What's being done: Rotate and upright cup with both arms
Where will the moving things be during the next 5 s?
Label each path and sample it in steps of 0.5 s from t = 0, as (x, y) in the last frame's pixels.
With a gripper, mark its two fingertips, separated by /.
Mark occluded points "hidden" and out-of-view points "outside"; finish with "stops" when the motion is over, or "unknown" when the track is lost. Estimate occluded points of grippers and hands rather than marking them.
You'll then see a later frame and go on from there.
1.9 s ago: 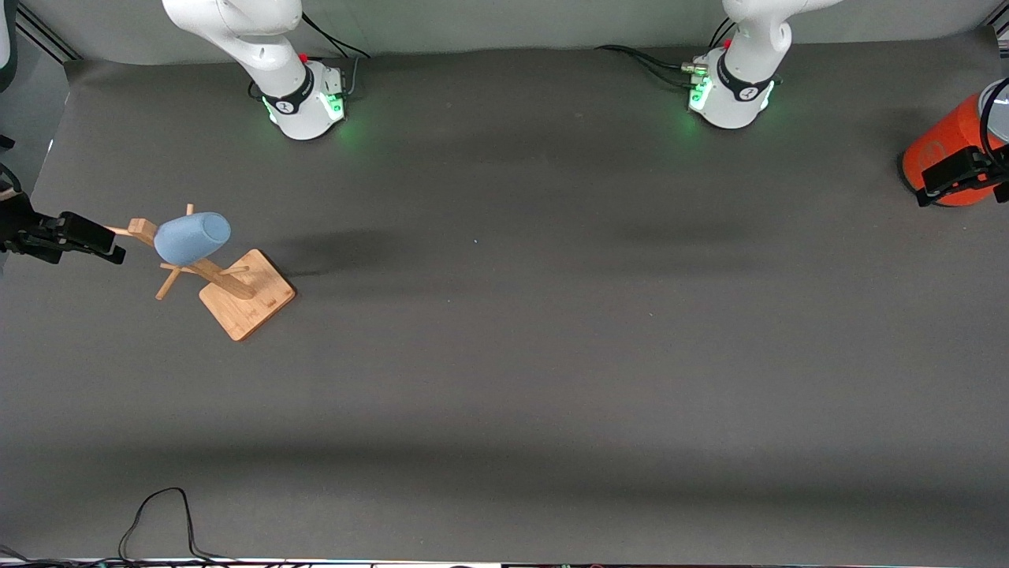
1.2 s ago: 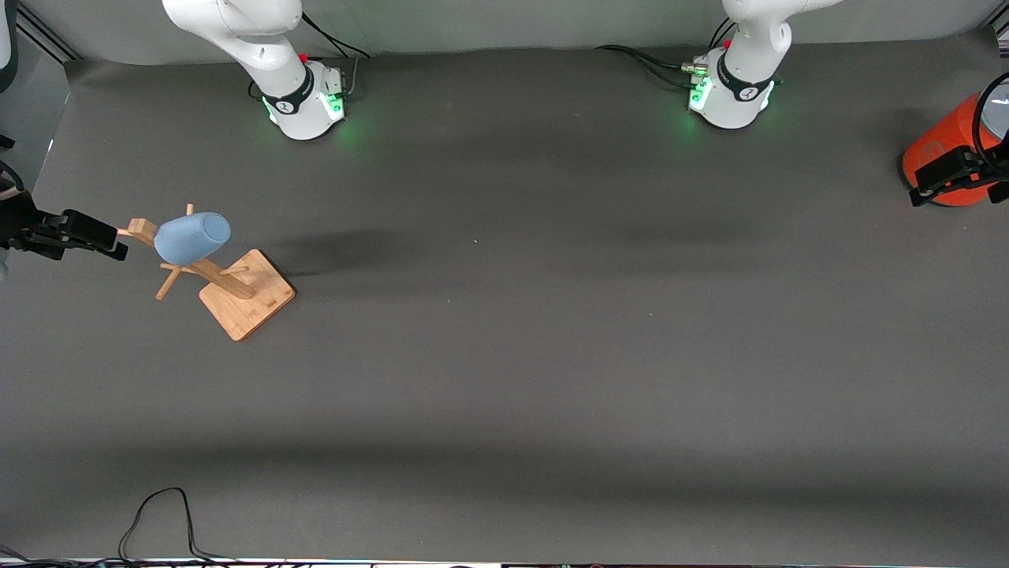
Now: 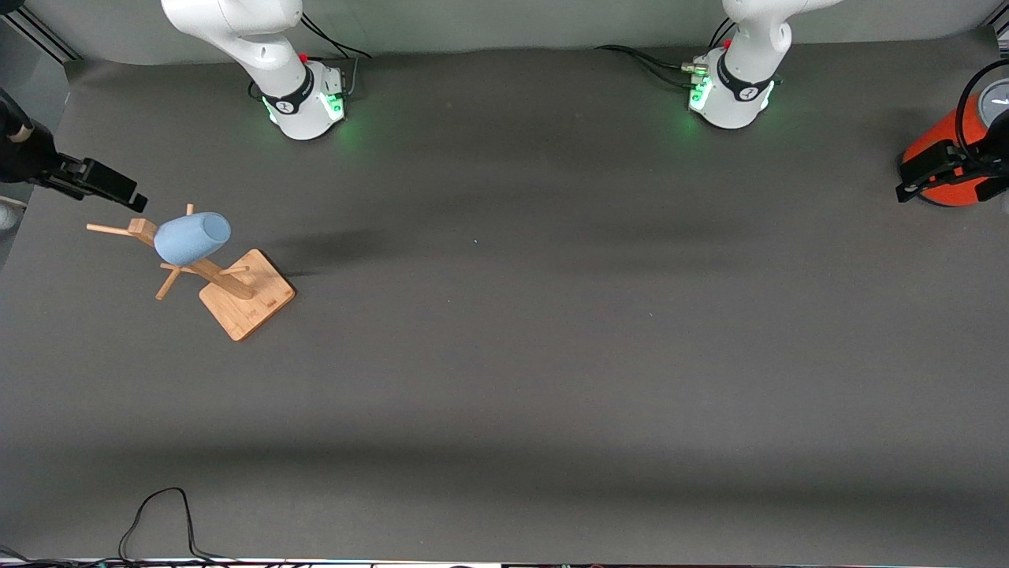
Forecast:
light blue cup: (192, 238) (192, 238) (192, 238) (192, 238) (192, 238) (192, 238) (192, 238) (192, 238) (193, 238) (222, 233) (252, 228)
robot's right gripper: (90, 194)/(144, 206) (97, 173)/(131, 206) (102, 181)/(114, 229) (135, 190)/(144, 238) (171, 205)/(179, 250) (190, 216)/(197, 260) (199, 219)/(207, 262) (202, 223)/(208, 259) (203, 224)/(208, 260) (220, 222)/(225, 259) (256, 213)/(262, 251)

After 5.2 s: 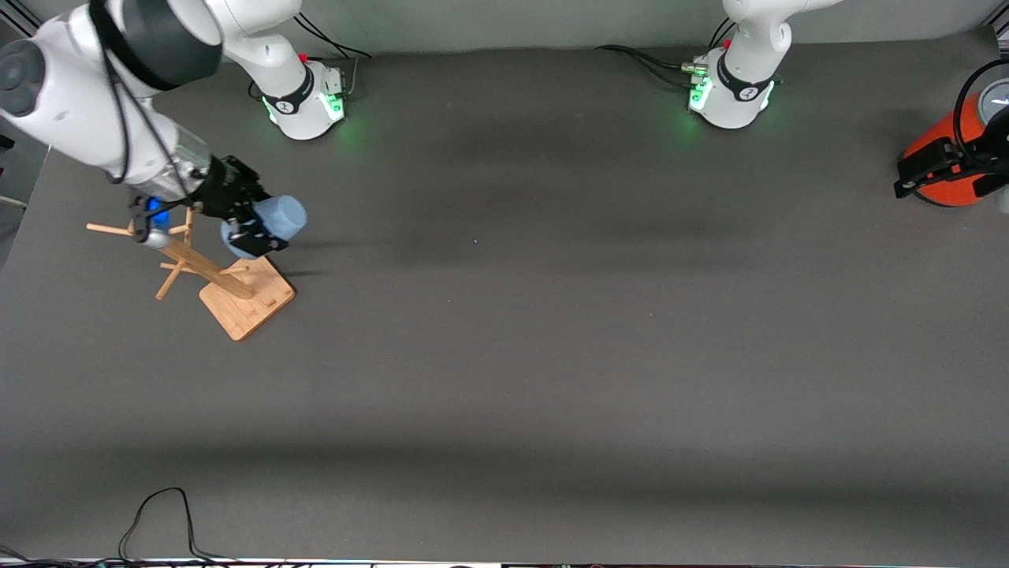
light blue cup: (265, 226) (382, 220) (489, 222) (530, 244) (542, 252) (539, 261) (539, 267) (543, 276) (547, 286) (547, 286) hidden
robot's left gripper: (900, 191)/(974, 189) (903, 186)/(974, 181) (900, 204)/(964, 188) (882, 238)/(937, 211) (816, 258)/(869, 235) (745, 254)/(799, 237) (729, 282)/(779, 264) (711, 291)/(758, 265) (659, 290)/(699, 256) (602, 325)/(638, 290) (534, 300)/(570, 274)
robot's right gripper: (276, 209)/(284, 246) (375, 197)/(396, 228) (486, 207)/(510, 235) (534, 233)/(547, 263) (537, 242)/(548, 270) (535, 248)/(550, 275) (531, 254)/(546, 280) (542, 257)/(558, 286) (536, 250)/(554, 285) (447, 235)/(474, 275) (272, 225)/(323, 255)

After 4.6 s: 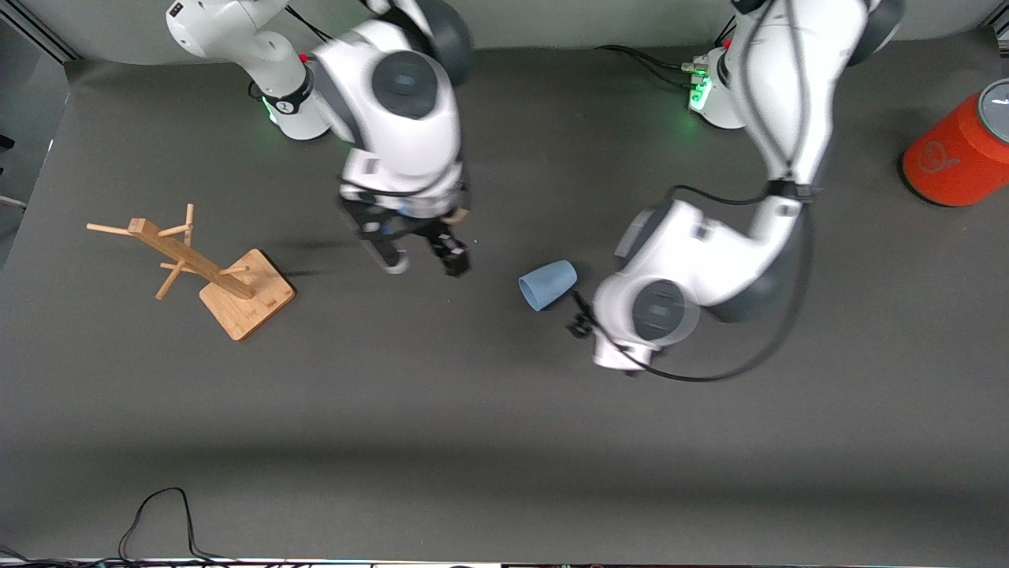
light blue cup: (547, 286) hidden hidden hidden (534, 287) (531, 289) stops
robot's left gripper: (580, 318)/(617, 286) (531, 297)/(566, 272) (529, 294)/(559, 270) (544, 266)/(552, 260) (544, 265)/(546, 263) (541, 286)/(542, 284) (535, 291)/(536, 289) (530, 296)/(543, 269) (539, 282)/(565, 245) (643, 279)/(688, 247) (775, 251)/(837, 237)
robot's right gripper: (416, 231)/(449, 271) (235, 228)/(289, 253) (111, 228)/(174, 233) (71, 240)/(135, 236) (61, 243)/(123, 240) (59, 247)/(122, 244) (66, 247)/(128, 247) (67, 250)/(128, 250) (79, 243)/(135, 249) (85, 227)/(139, 236) (81, 230)/(136, 234)

